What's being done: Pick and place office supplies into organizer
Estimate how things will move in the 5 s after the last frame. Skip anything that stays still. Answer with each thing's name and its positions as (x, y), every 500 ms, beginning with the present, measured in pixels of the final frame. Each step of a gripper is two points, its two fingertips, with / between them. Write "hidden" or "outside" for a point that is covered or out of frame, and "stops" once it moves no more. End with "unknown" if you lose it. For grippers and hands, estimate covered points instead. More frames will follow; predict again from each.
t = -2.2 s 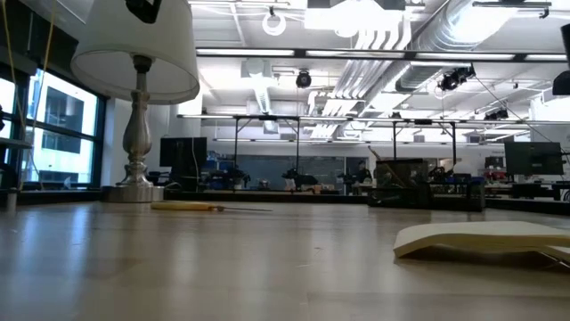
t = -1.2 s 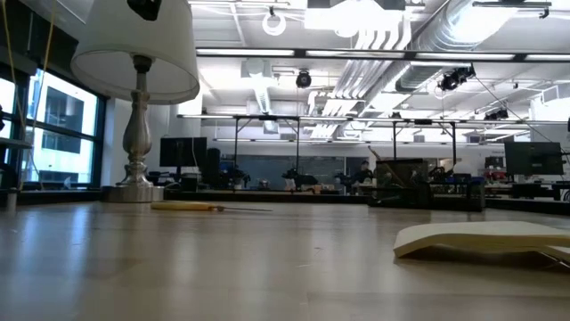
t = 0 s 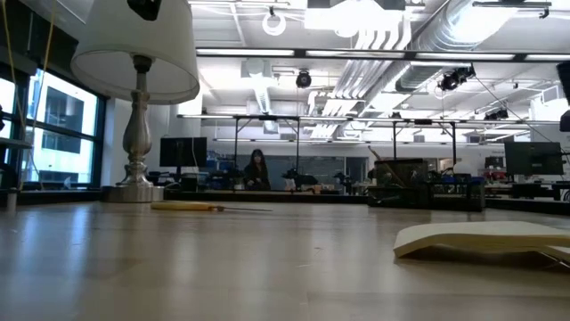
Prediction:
robot's right gripper: outside (419, 124)/(412, 120) (364, 152)/(366, 147) (369, 159)/(372, 154) (374, 160)/(379, 155) (380, 162)/(392, 165) (409, 185)/(432, 190) (440, 200)/(468, 204) (454, 207)/(480, 203) (473, 230)/(497, 222) (478, 232)/(496, 227)

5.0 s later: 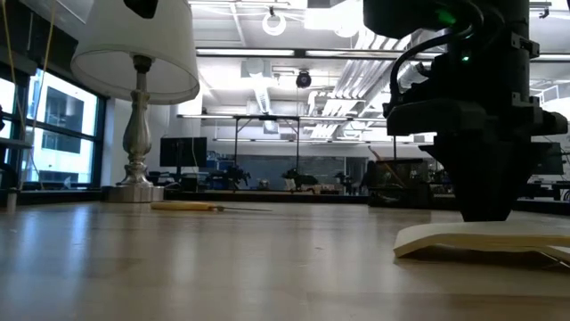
robot's left gripper: outside outside outside outside outside outside outside outside (184, 85)/(178, 74) (172, 126)/(169, 124) (169, 157)/(162, 159)
robot's right gripper: (478, 232)/(496, 227) (482, 235)/(493, 231) (396, 180)/(406, 179) (359, 161)/(365, 159) (383, 164)/(388, 162) (386, 163)/(392, 160) (367, 163)/(377, 159) (316, 126)/(331, 129) (305, 135)/(320, 129) (302, 142)/(314, 130) (284, 141)/(294, 129)

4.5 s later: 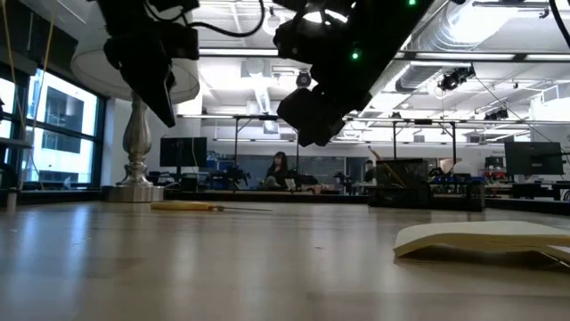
yellow-handled scissors: (201, 207) (201, 207) (201, 207) (201, 207) (201, 207) (202, 198) (205, 166) (208, 134) (207, 116) (203, 114) (204, 113)
robot's left gripper: (171, 126)/(168, 124) (171, 159)/(164, 161) (166, 185)/(158, 188) (169, 190)/(160, 193) (170, 203)/(162, 206) (169, 209)/(165, 210) (163, 207)/(162, 207) (166, 152)/(166, 152) (168, 111)/(168, 111) stops
robot's right gripper: (302, 142)/(314, 130) (283, 139)/(292, 127) (270, 76)/(273, 74) (289, 17)/(291, 21) (321, 34)/(323, 38) (341, 21)/(346, 25) (348, 37)/(354, 41) (349, 80)/(356, 84) (268, 81)/(271, 93) (214, 105)/(219, 123) (198, 109)/(204, 128)

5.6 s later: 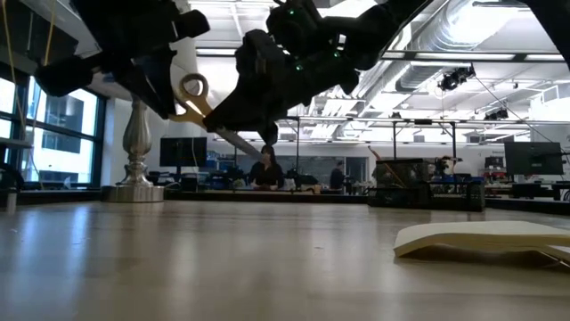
yellow-handled scissors: (208, 119) (239, 117) (319, 86) (372, 96) (396, 112) (393, 135) (391, 159) (389, 163) stops
robot's left gripper: (172, 114)/(170, 115) (186, 89)/(166, 98) (196, 19)/(187, 11) (231, 21)/(227, 16) (242, 73)/(239, 69) (250, 74)/(247, 71) (248, 76)/(244, 72) (247, 77)/(244, 73) (246, 81)/(243, 77) (242, 80)/(239, 75) (151, 101)/(139, 95)
robot's right gripper: (204, 123)/(205, 125) (222, 134)/(222, 135) (314, 92)/(315, 93) (371, 103)/(371, 103) (393, 118)/(394, 118) (391, 144)/(392, 144) (391, 153)/(399, 152) (394, 149)/(403, 147) (381, 125)/(388, 124) (344, 98)/(348, 101) (342, 79)/(345, 84)

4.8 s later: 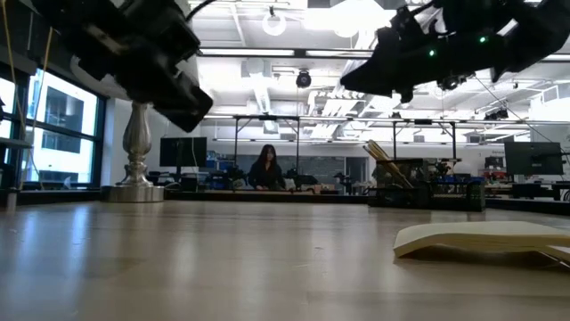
orange pencil: hidden hidden hidden hidden hidden (12, 220) (64, 198) (115, 177) (159, 155) (170, 125) (177, 112)
robot's left gripper: (195, 106)/(188, 100) (118, 127)/(85, 116) (58, 180)/outside (39, 202)/outside (16, 226)/outside (9, 236)/outside (34, 232)/(31, 233) (77, 207)/(75, 207) (121, 149)/(120, 149) (130, 124)/(129, 125) (141, 111)/(140, 112)
robot's right gripper: (340, 83)/(344, 86) (344, 74)/(347, 79) (344, 75)/(347, 79) (344, 76)/(347, 81) (345, 79)/(348, 83) (346, 84)/(350, 88) (347, 85)/(350, 89) (342, 72)/(342, 80) (243, 94)/(248, 103) (205, 76)/(214, 105) (182, 84)/(192, 121)

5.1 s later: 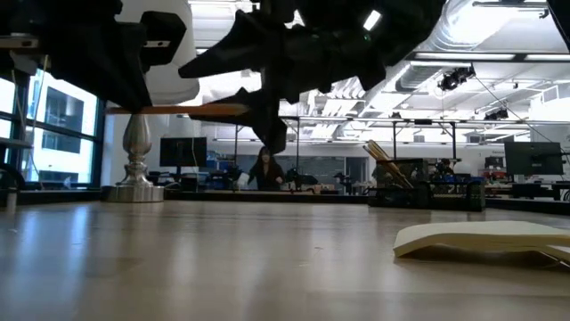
orange pencil: (178, 110) (183, 102) (196, 91) (204, 119) (213, 147) (309, 118) (363, 118) (379, 145) (392, 166) stops
robot's left gripper: (142, 110)/(141, 110) (149, 104)/(148, 104) (159, 93)/(158, 93) (161, 88)/(161, 89) (186, 69)/(186, 69) (173, 22)/(173, 22) (182, 10)/(182, 10) (191, 29)/(190, 28) (186, 44)/(185, 44) (184, 53)/(183, 53) (183, 57)/(183, 57)
robot's right gripper: (182, 76)/(190, 114) (171, 87)/(176, 121) (166, 81)/(170, 106) (169, 92)/(169, 96) (188, 143)/(188, 144) (286, 84)/(287, 84) (377, 91)/(377, 91) (400, 118)/(401, 118) (398, 159)/(400, 159) (391, 159)/(398, 158) (380, 143)/(387, 142)

